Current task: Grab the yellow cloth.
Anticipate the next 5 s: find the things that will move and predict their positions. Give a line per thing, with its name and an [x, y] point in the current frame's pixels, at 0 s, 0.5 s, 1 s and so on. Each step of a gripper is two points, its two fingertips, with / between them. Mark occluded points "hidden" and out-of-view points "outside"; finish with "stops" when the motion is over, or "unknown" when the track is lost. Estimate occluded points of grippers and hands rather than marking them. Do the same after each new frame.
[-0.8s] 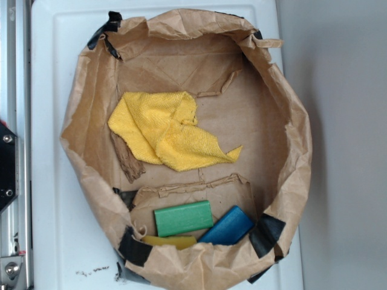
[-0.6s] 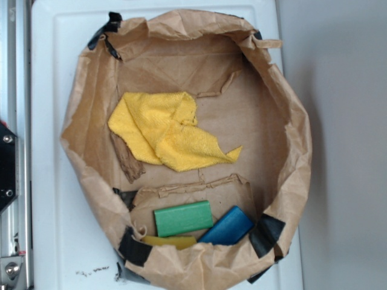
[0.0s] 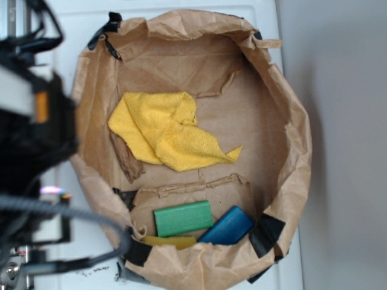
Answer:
black robot gripper: [24, 142]/[64, 142] [57, 133]/[99, 133] [88, 131]/[128, 131] [132, 122]/[171, 122] [164, 115]/[203, 115] [167, 114]/[205, 113] [173, 112]/[208, 109] [178, 110]/[210, 106] [186, 110]/[206, 107] [192, 107]/[204, 104] [186, 105]/[199, 103]

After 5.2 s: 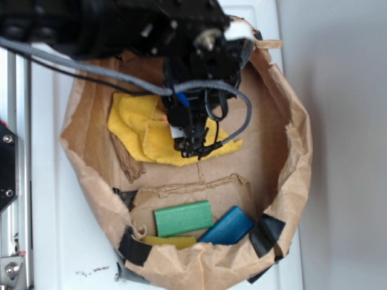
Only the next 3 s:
yellow cloth: [167, 129] [168, 133] [169, 134] [169, 134] [171, 133] [174, 127] [172, 117]
black robot gripper: [183, 105]/[196, 103] [172, 95]/[198, 93] [148, 89]/[184, 90] [154, 107]/[192, 105] [169, 120]/[198, 115] [182, 115]/[196, 112] [186, 103]/[200, 100]

